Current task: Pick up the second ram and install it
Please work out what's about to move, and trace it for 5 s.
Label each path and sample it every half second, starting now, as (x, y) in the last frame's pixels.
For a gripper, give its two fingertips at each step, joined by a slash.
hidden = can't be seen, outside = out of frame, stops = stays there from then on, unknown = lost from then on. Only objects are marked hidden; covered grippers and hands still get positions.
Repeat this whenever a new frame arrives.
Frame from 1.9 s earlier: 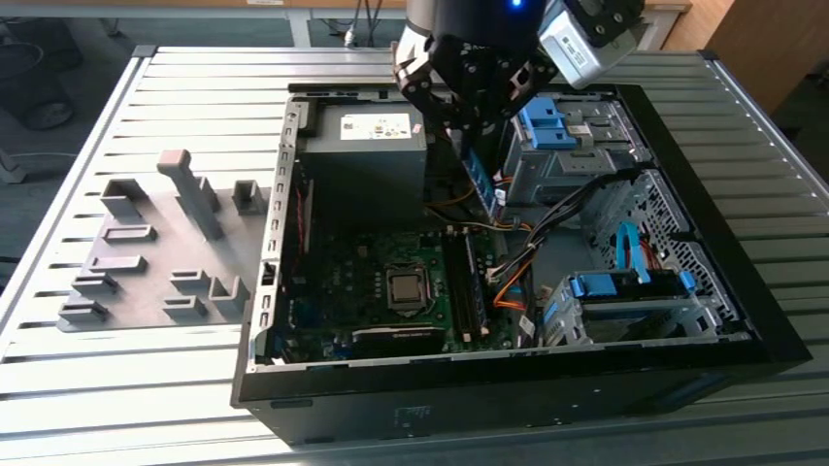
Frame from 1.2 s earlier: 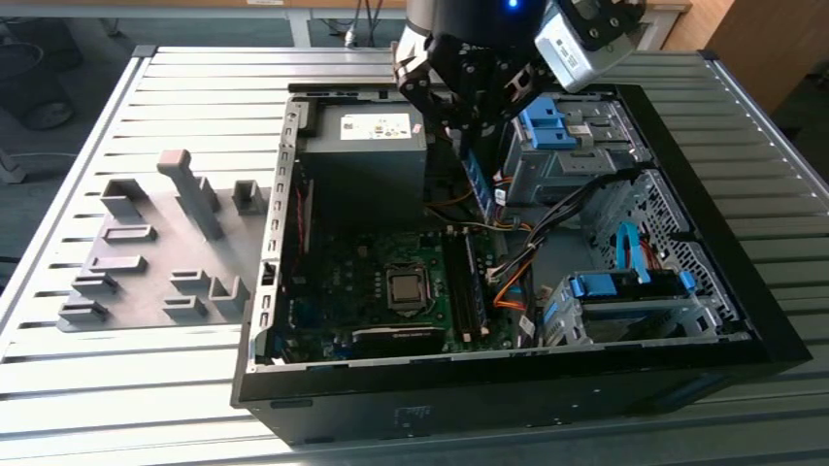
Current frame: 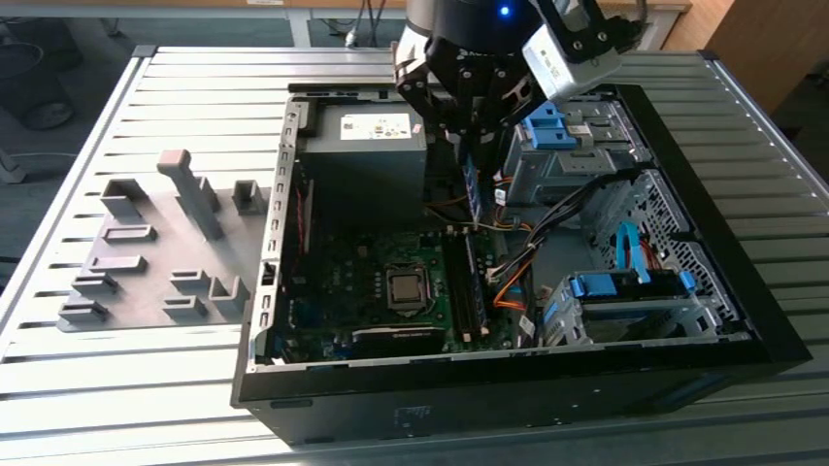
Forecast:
blue RAM stick: (470, 181) (469, 188) (469, 192) (469, 198) (472, 201) (475, 203) (475, 206) (475, 209) stops
gripper: (463, 180)/(459, 181) (463, 185)/(459, 185) (463, 190)/(458, 190) (463, 194)/(459, 194) (467, 197)/(463, 197) (468, 200)/(464, 200) (468, 204)/(464, 204) stops

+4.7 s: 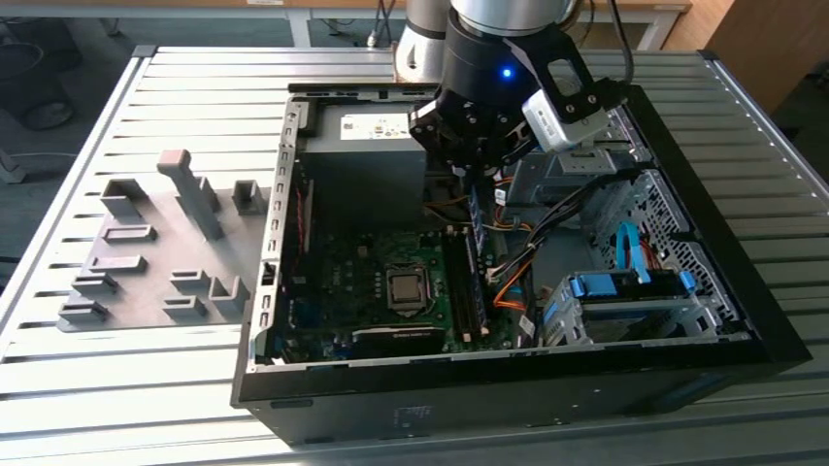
blue RAM stick: (474, 212) (472, 216) (471, 221) (471, 227) (470, 233) (470, 237) (469, 241) (468, 245) (468, 250) stops
gripper: (468, 207)/(464, 207) (467, 210)/(463, 210) (465, 215)/(461, 215) (464, 221)/(460, 221) (464, 229)/(460, 229) (464, 233)/(460, 233) (463, 237)/(459, 237) (462, 242)/(458, 242) (461, 247)/(457, 247) (460, 251)/(456, 251) (459, 253)/(456, 253)

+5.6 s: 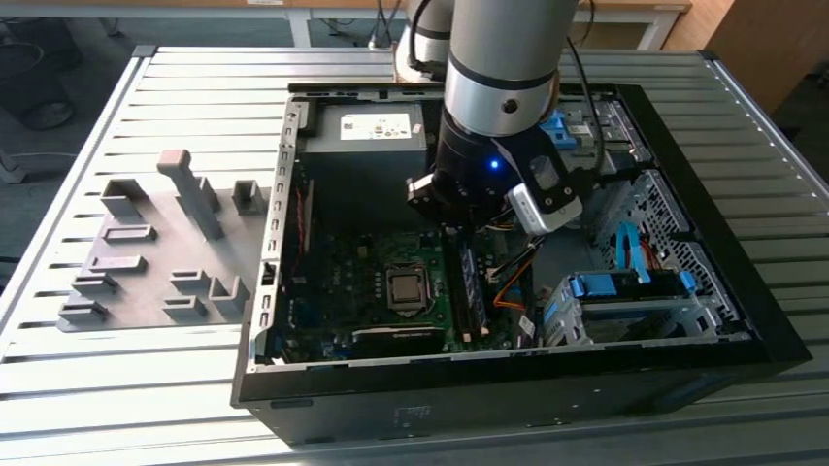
blue RAM stick: (466, 259) (466, 263) (466, 266) (465, 267) (465, 268) (464, 270) (464, 271) (462, 273) stops
gripper: (459, 258)/(456, 258) (459, 263)/(455, 263) (459, 267)/(455, 267) (459, 267)/(455, 268) (458, 268)/(455, 268) (458, 271)/(454, 271) (458, 272)/(454, 273) (457, 275)/(453, 275) stops

